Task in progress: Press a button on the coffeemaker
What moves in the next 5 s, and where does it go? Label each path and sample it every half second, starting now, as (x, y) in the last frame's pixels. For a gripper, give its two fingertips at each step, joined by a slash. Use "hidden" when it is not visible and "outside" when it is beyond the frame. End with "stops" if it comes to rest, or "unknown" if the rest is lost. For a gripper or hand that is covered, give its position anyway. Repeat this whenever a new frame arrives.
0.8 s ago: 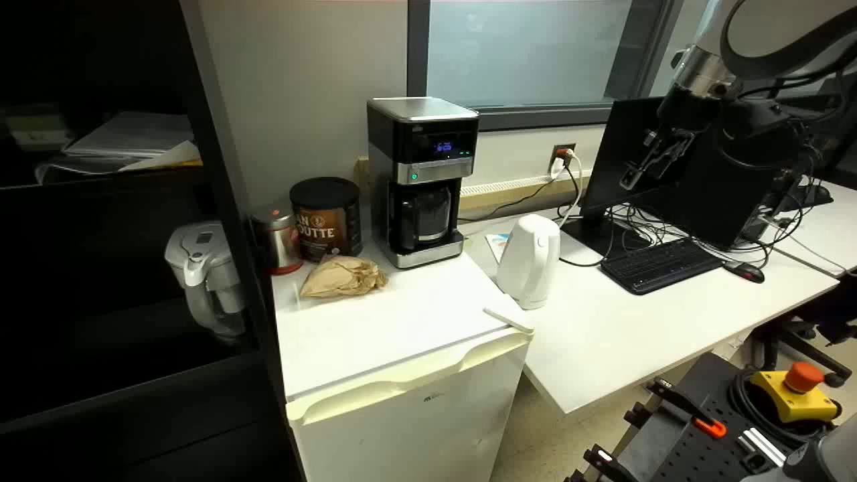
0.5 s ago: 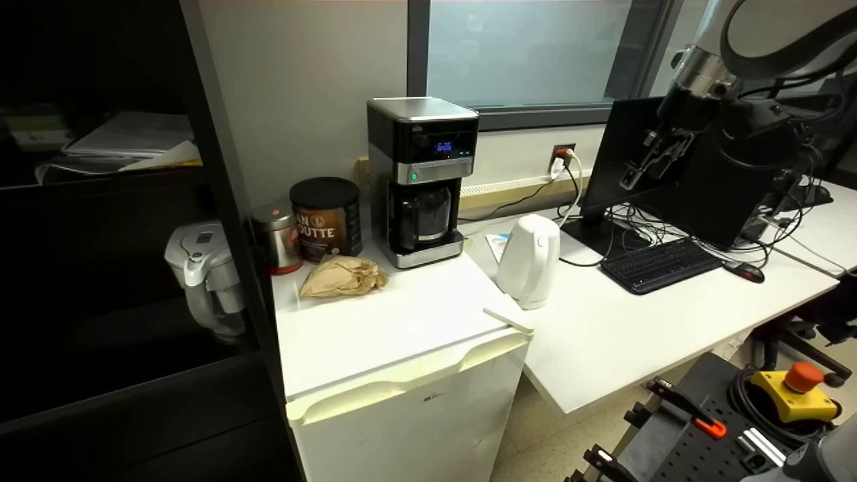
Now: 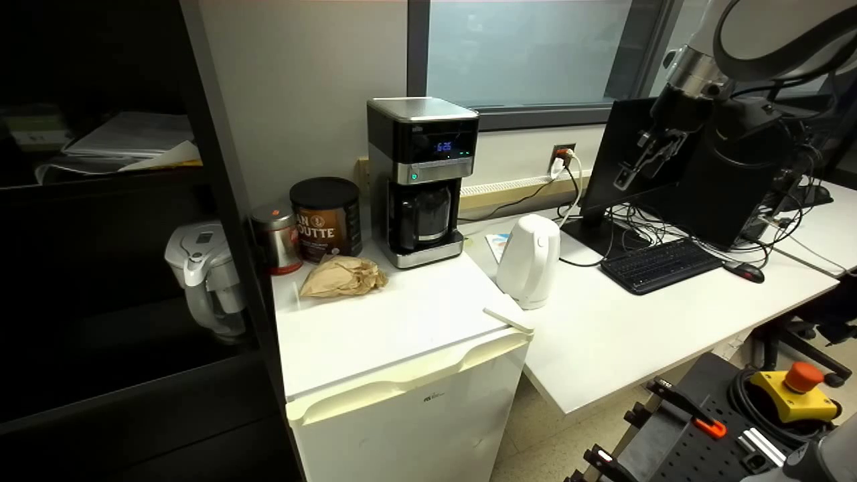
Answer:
gripper: (646, 174)/(620, 186) (599, 166)/(579, 184) (550, 167)/(540, 185) (512, 170)/(511, 172) (497, 162)/(497, 163) (482, 164)/(481, 165) (473, 162)/(473, 163) (470, 163)/(470, 164) (468, 159)/(468, 160) stops

